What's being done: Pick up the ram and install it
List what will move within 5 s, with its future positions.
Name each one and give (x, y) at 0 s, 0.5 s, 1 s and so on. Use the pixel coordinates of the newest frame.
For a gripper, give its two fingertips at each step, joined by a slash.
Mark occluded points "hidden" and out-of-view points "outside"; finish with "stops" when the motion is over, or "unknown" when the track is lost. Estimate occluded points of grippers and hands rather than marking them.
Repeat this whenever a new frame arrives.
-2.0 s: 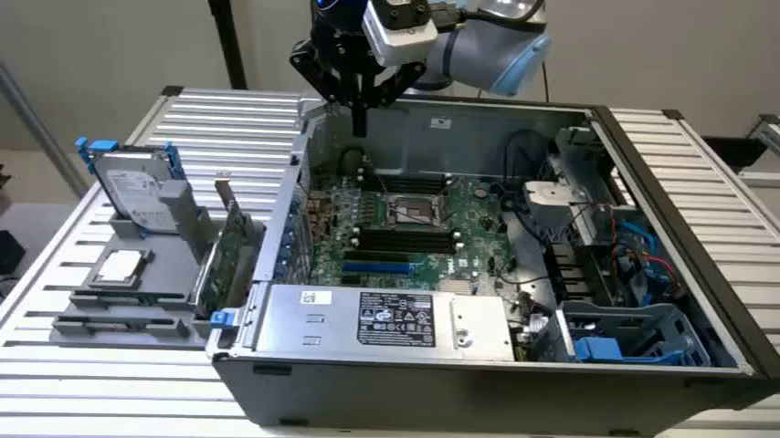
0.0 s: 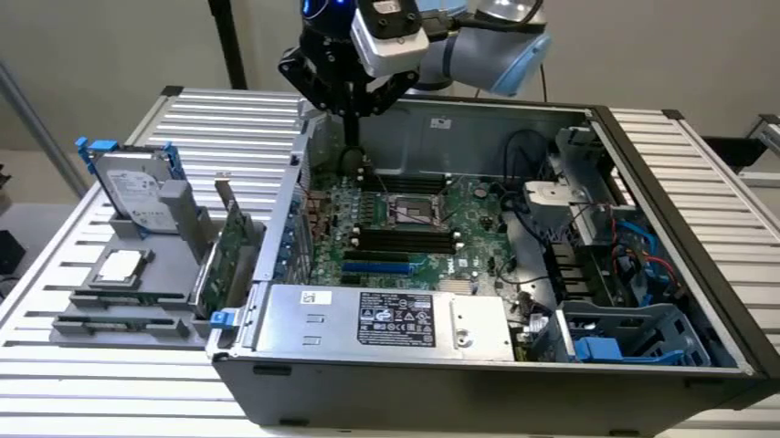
gripper: (355, 138)/(355, 138) (342, 146)/(342, 146) (326, 153)/(326, 153) (307, 158)/(307, 158) (287, 162)/(287, 162) (266, 166)/(266, 166) (244, 170)/(244, 170) (223, 174)/(223, 174) (201, 178)/(201, 178) (180, 182)/(180, 182) (158, 186)/(158, 186)

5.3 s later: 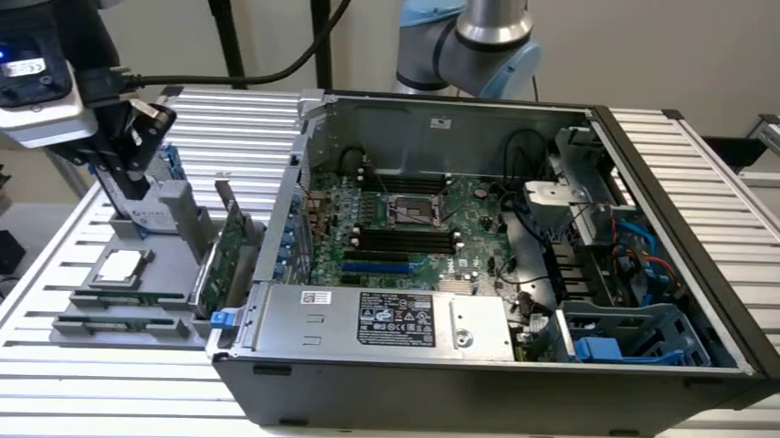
gripper: (145, 189)/(145, 189) (123, 193)/(123, 193) (100, 197)/(100, 197) (78, 201)/(78, 201) (69, 205)/(69, 205) stops

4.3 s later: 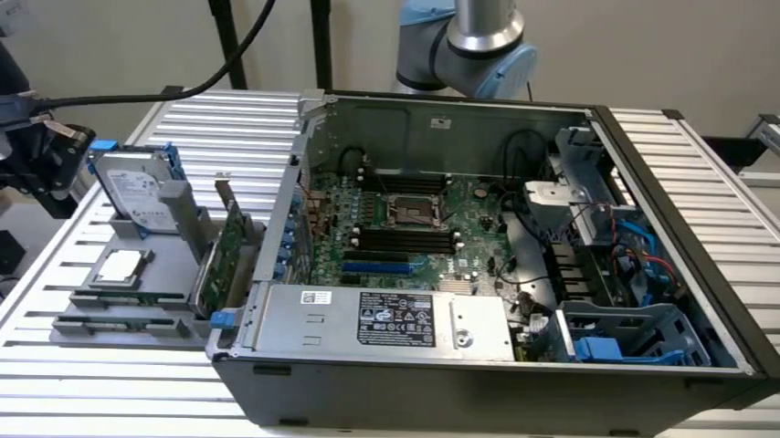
gripper: (70, 208)/(70, 208) (71, 209)/(71, 209) (72, 211)/(72, 211) (73, 213)/(73, 213) (74, 215)/(74, 215) (75, 217)/(75, 217) (75, 219)/(75, 219) (75, 221)/(75, 221) stops

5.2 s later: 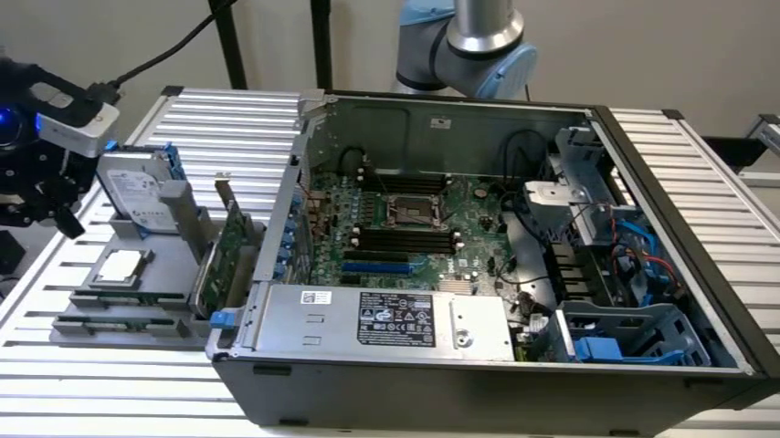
gripper: (75, 228)/(75, 228) (75, 230)/(75, 230) (77, 233)/(77, 233) (79, 238)/(79, 238) (85, 242)/(85, 242) (92, 248)/(92, 248) (94, 255)/(94, 255) (95, 258)/(95, 258) (93, 266)/(93, 266) (108, 239)/(59, 304) (112, 247)/(66, 312)

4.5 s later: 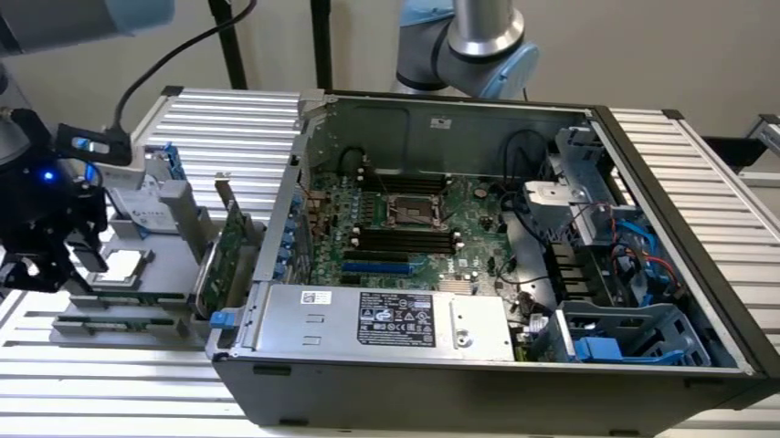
gripper: (108, 239)/(59, 304) (112, 247)/(66, 312) (116, 253)/(74, 319) (118, 261)/(79, 327) (119, 269)/(81, 335) (122, 274)/(86, 340) (125, 277)/(91, 343) (130, 279)/(97, 343) (132, 282)/(101, 346) (128, 305)/(115, 331) (123, 320)/(123, 320)

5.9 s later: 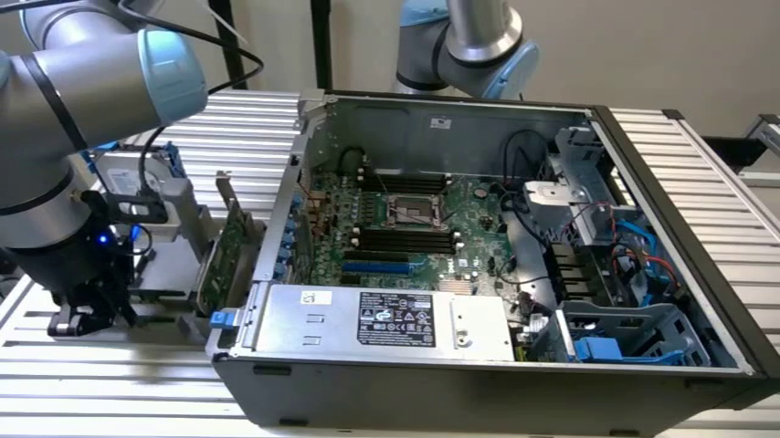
green RAM stick: (121, 324) (119, 322) (114, 316) (106, 307) (96, 296) (88, 285) (86, 272) (87, 259) (96, 245) (111, 231) (127, 218)
gripper: (123, 320)/(123, 320) (123, 320)/(123, 320) (120, 315)/(120, 315) (112, 305)/(112, 305) (104, 294)/(104, 294) (97, 282)/(97, 282) (92, 269)/(92, 269) (95, 255)/(95, 255) (105, 241)/(105, 241) (121, 226)/(121, 226) (139, 213)/(139, 213)

